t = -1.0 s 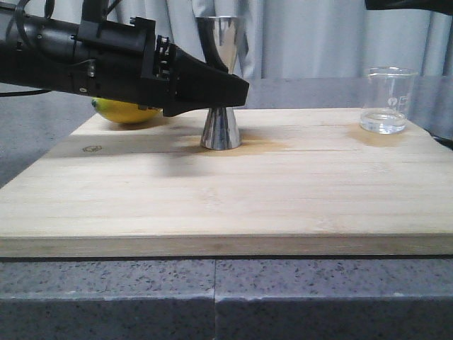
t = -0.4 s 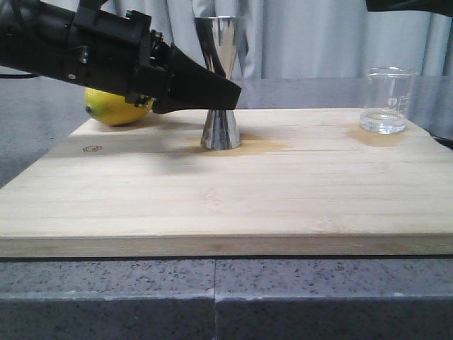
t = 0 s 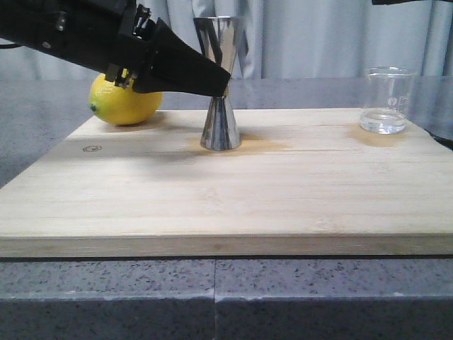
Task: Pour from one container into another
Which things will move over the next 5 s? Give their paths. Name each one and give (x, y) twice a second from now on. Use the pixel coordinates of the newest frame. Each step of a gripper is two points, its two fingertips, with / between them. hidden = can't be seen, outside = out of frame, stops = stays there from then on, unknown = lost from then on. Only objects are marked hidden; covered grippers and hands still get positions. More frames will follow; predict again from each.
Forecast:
robot's left gripper: (216, 76)/(228, 83) (182, 41)/(191, 47) outside outside stops

